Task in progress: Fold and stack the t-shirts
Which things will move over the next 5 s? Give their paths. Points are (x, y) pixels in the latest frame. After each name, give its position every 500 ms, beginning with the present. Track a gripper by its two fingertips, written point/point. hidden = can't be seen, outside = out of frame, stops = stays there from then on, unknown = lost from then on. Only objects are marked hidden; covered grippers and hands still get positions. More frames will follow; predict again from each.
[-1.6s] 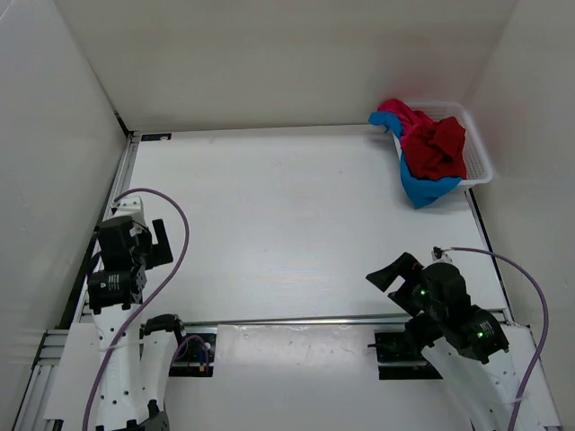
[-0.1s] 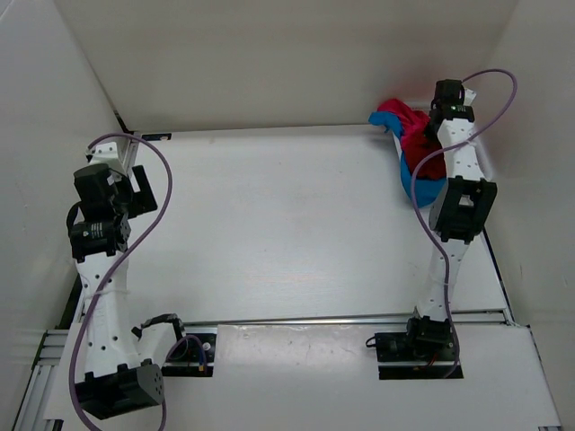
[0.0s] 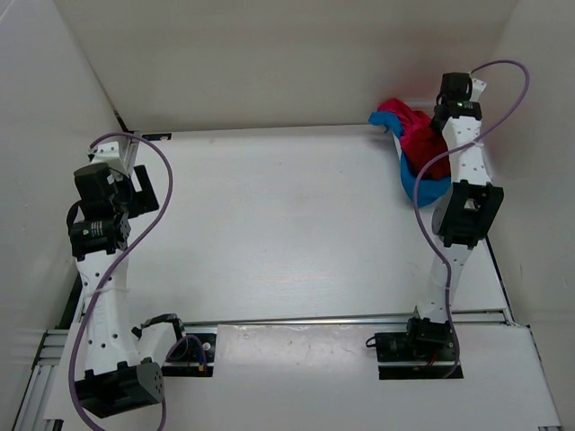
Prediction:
dark red t-shirt: (432, 147) (369, 185) (306, 224) (282, 238) (282, 238) (280, 237) (277, 232) (291, 217) (271, 217) (281, 216) (286, 220)
robot's left gripper: (115, 202)/(149, 194) (132, 201)/(166, 197) (138, 201)/(172, 199) (164, 232)/(193, 229) (202, 266)/(227, 275) (224, 267)/(231, 270) (204, 237)/(204, 237) (182, 212)/(182, 212) (172, 203)/(177, 203) (207, 213)/(232, 224) (241, 242)/(254, 252)
robot's right gripper: (443, 132)/(445, 133) (402, 63)/(407, 63) (286, 167)/(300, 165) (314, 213)/(342, 215) (316, 239)/(342, 242) (326, 249)/(328, 250) (358, 196)/(358, 196) (458, 149)/(458, 149) (379, 128)/(379, 128) (352, 197)/(352, 197) (350, 198)/(350, 198)

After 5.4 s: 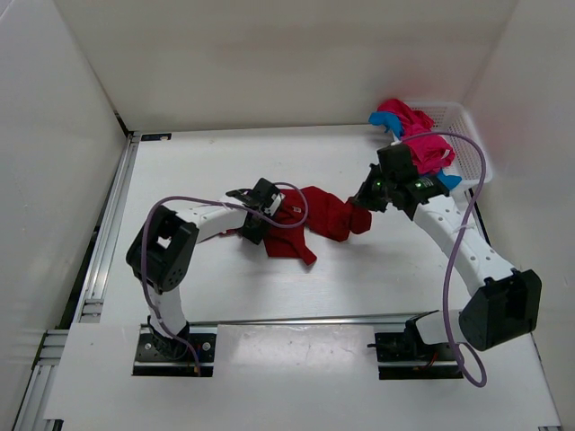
dark red t-shirt: (289, 220) (291, 219) (296, 205) (288, 222) (283, 227) (304, 148) (306, 156) (291, 244) (283, 240) (277, 227) (277, 227)
robot's left gripper: (245, 235)/(255, 241) (249, 232)/(249, 232) (215, 176)/(215, 176) (144, 142)/(144, 142) (176, 136)/(176, 136) (186, 78)/(186, 78) (90, 90)/(90, 90) (156, 136)/(156, 136) (184, 150)/(184, 150) (166, 133)/(194, 133) (154, 231)/(174, 230)
robot's right gripper: (353, 201)/(353, 201) (363, 197)/(363, 197) (423, 145)/(423, 145) (468, 139)/(468, 139) (393, 98)/(393, 98) (401, 69)/(401, 69) (517, 113)/(517, 113) (440, 124)/(440, 124) (366, 134)/(366, 134) (342, 118)/(365, 130) (348, 213)/(377, 220)

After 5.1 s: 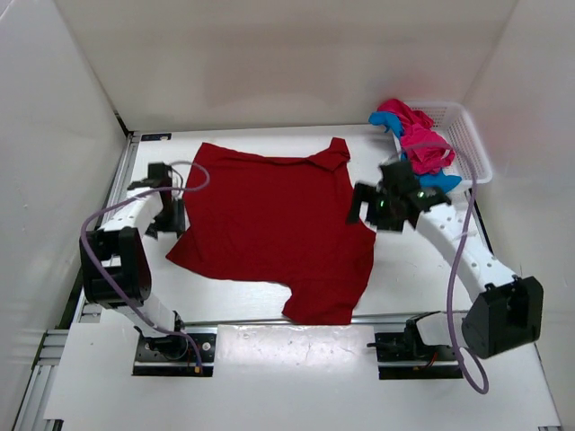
dark red t-shirt: (277, 227) (275, 227) (269, 228) (263, 207) (263, 185) (264, 187) (261, 236) (259, 233) (257, 219) (257, 215) (256, 214)
robot's left gripper: (157, 237)/(177, 236) (171, 251)/(180, 250) (168, 263)/(168, 263) (152, 257)/(152, 257) (130, 117)/(130, 117) (155, 219)/(155, 219) (152, 281)/(152, 281) (144, 282)/(144, 282) (148, 262)/(148, 262) (150, 257)/(152, 257) (123, 241)/(150, 234)
robot's right gripper: (347, 223)/(376, 229) (342, 285)/(370, 290) (335, 307)/(345, 308) (344, 275)/(344, 275) (381, 111)/(381, 111) (354, 244)/(354, 244) (353, 310)/(353, 310) (347, 278)/(347, 278) (343, 223)/(343, 223) (341, 211)/(341, 211) (335, 188)/(353, 193)

